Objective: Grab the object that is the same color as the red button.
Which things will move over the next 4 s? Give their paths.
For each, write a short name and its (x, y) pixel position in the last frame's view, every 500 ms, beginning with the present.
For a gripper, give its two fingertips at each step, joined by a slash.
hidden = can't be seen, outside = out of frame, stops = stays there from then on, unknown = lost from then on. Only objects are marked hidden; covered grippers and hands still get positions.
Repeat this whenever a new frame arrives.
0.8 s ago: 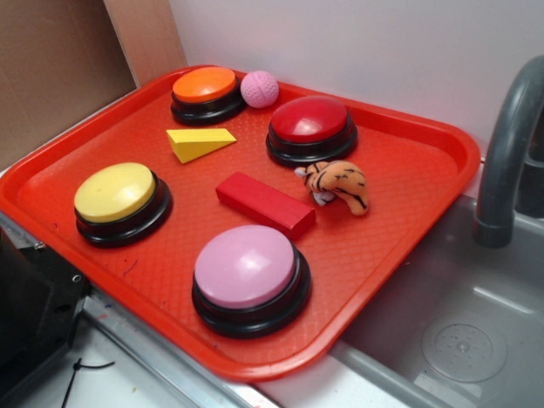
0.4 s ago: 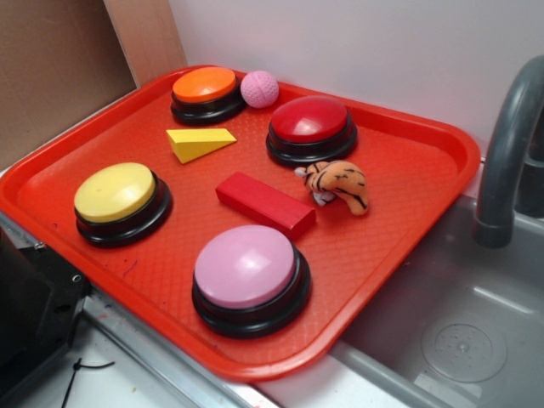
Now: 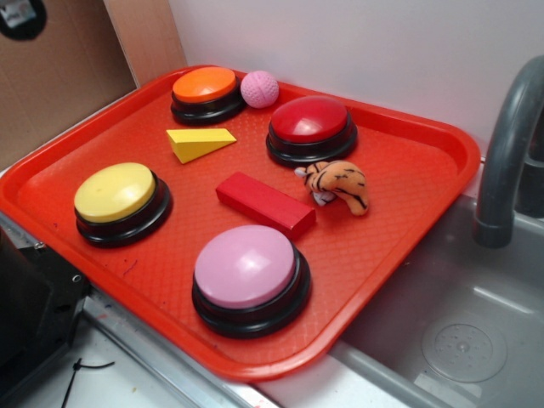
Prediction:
red rectangular block: (265, 205) (265, 205) (265, 205) (265, 205) (265, 205) (265, 205) (267, 203) (209, 148) (151, 93)
robot's right gripper: outside/(42, 21) (130, 37)/(114, 79) (238, 90)/(203, 137) (279, 146)/(238, 189) (277, 175)/(231, 217) (285, 196)/(239, 238) (283, 203)/(247, 232) (231, 160)/(205, 189) (155, 96)/(154, 119)

